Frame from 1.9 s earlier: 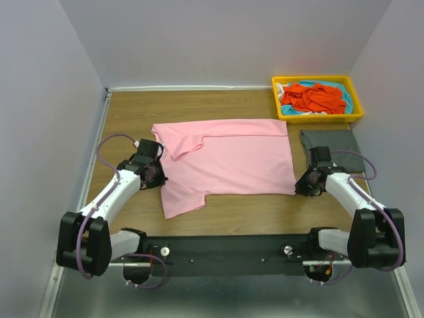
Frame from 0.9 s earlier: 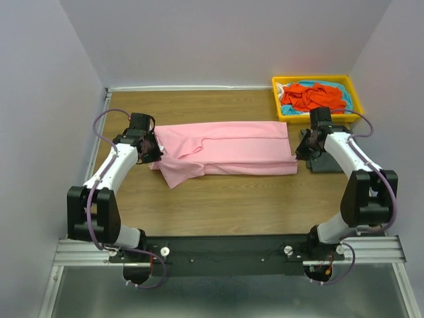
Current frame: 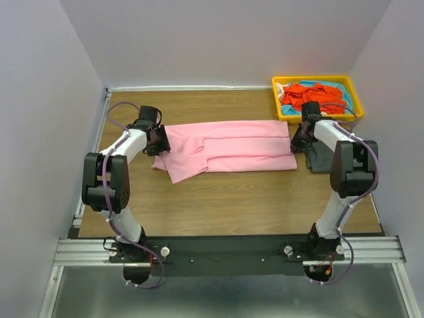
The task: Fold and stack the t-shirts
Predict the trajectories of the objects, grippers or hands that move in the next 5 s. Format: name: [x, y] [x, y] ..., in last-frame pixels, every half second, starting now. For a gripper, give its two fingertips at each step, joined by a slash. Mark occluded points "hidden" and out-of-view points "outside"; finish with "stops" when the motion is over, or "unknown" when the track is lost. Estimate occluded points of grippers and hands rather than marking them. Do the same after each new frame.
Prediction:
robot's left gripper: [159, 153]/[169, 150] [154, 159]/[170, 154] [168, 178]/[177, 176] [177, 177]/[177, 177] [185, 137]/[185, 137] [180, 129]/[180, 129] [164, 136]/[173, 133] [165, 153]/[165, 153] [156, 161]/[156, 161] [148, 155]/[151, 153] [160, 166]/[161, 166]
robot's right gripper: [292, 152]/[293, 152] [285, 140]/[295, 145] [284, 156]/[298, 163] [284, 158]/[299, 165] [282, 159]/[297, 165] [277, 159]/[291, 164] [276, 155]/[289, 161] [273, 152]/[282, 158] [281, 156]/[290, 163] [279, 150]/[286, 155] [275, 159]/[282, 163]

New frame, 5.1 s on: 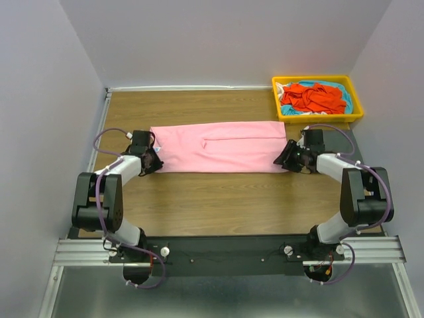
pink t-shirt: [221, 148] [222, 150] [223, 157] [223, 157] [216, 150] [252, 139] [252, 139] [251, 141] [235, 144] stops
robot's left gripper: [160, 167]/[161, 166] [155, 147]/[157, 146] [142, 131]/[151, 128] [122, 143]/[141, 135] [125, 157]/[144, 149] [125, 155]/[145, 148] [126, 152]/[147, 147] [130, 150]/[150, 146] [140, 151]/[160, 148] [161, 155]/[180, 151] [183, 172]/[201, 169]
robot's right gripper: [275, 162]/[282, 166] [264, 182]/[272, 187] [242, 165]/[251, 167] [195, 145]/[202, 143] [182, 141]/[190, 140] [219, 112]/[228, 114] [240, 145]/[247, 145] [244, 187]/[251, 187] [211, 189]/[218, 188] [246, 176]/[255, 177] [265, 190]/[273, 191]

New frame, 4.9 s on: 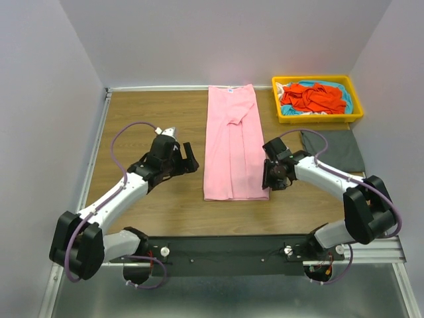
pink t-shirt: [235, 144] [235, 144] [237, 145] [237, 145] [237, 145] [235, 146] [231, 156] [233, 155] [231, 142] [230, 134] [229, 131]
robot's left gripper: [179, 168]/[197, 165] [186, 182]/[204, 180] [188, 189]/[206, 188] [196, 191]/[210, 192] [202, 194]/[211, 195] [207, 197]/[207, 197] [204, 208]/[204, 208] [206, 193]/[206, 193] [202, 149]/[202, 149] [202, 132]/[202, 132] [202, 127]/[202, 127]
robot's right gripper: [264, 188]/[272, 189] [267, 194]/[274, 194] [269, 194]/[272, 195] [269, 194]/[269, 194] [269, 194]/[269, 194] [268, 195]/[268, 195] [265, 206]/[265, 206] [263, 194]/[263, 194] [262, 153]/[262, 153] [261, 142]/[261, 142] [259, 135]/[259, 135]

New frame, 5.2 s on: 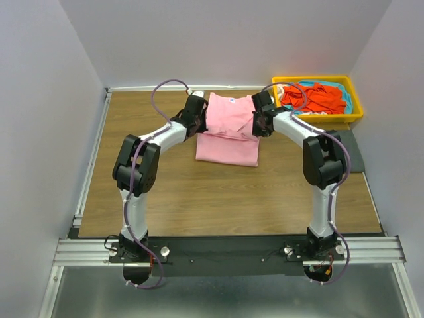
pink t-shirt: [229, 130] [229, 129] [229, 129] [229, 130] [227, 136] [224, 143] [222, 146] [219, 151] [219, 151] stops
robot's left gripper: [202, 126]/[202, 126] [197, 126]/[206, 126] [211, 136]/[218, 136] [216, 153]/[222, 154] [212, 164]/[218, 166] [211, 172]/[217, 173] [211, 176]/[217, 177] [208, 182]/[215, 183] [199, 169]/[203, 168] [192, 184]/[193, 183] [197, 151]/[199, 151]
robot's right gripper: [258, 135]/[258, 135] [256, 130]/[261, 130] [248, 130]/[249, 130] [240, 142]/[241, 143] [243, 117]/[244, 117] [222, 153]/[223, 153] [222, 152]/[222, 152] [221, 123]/[222, 123] [234, 159]/[235, 159] [245, 182]/[246, 182] [237, 138]/[239, 139]

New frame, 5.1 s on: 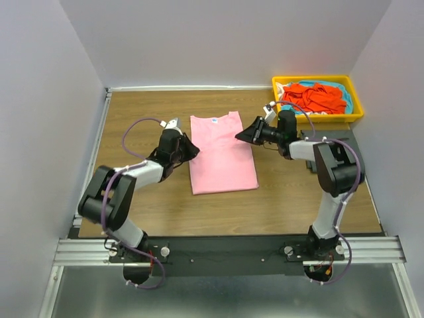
robot's left gripper: [196, 149]/[198, 149] [193, 146]/[194, 145] [198, 165]/[205, 164] [195, 188]/[201, 186] [186, 177]/[199, 173] [188, 177]/[204, 175] [190, 180]/[206, 179] [191, 181]/[207, 180] [192, 186]/[205, 186] [194, 187]/[203, 187] [194, 188]/[202, 187]
robot's right gripper: [236, 137]/[237, 138] [243, 141]/[244, 143] [249, 160]/[251, 162] [252, 182]/[254, 184] [261, 169]/[268, 172] [259, 181]/[268, 182] [257, 186]/[264, 186] [258, 186]/[258, 186] stops

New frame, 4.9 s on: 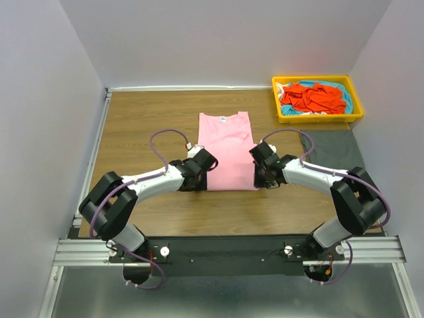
pink t-shirt: [227, 153] [228, 152] [227, 155] [227, 179] [225, 200] [221, 181] [223, 178] [232, 189] [239, 174] [243, 169] [230, 185]
robot's left gripper: [194, 187]/[202, 187] [194, 188]/[202, 188] [200, 186]/[200, 186] [203, 214]/[203, 214] [209, 216]/[209, 216] [205, 192]/[205, 192] [200, 198]/[200, 198] [201, 205]/[201, 205] [219, 161]/[219, 161] [217, 166]/[217, 166] [205, 192]/[205, 192]
robot's right gripper: [258, 186]/[258, 186] [258, 186]/[258, 186] [258, 186]/[258, 186] [267, 209]/[267, 209] [267, 200]/[267, 200] [251, 168]/[251, 168] [266, 197]/[266, 197] [266, 215]/[266, 215] [271, 178]/[271, 178] [268, 182]/[268, 182] [256, 217]/[256, 217]

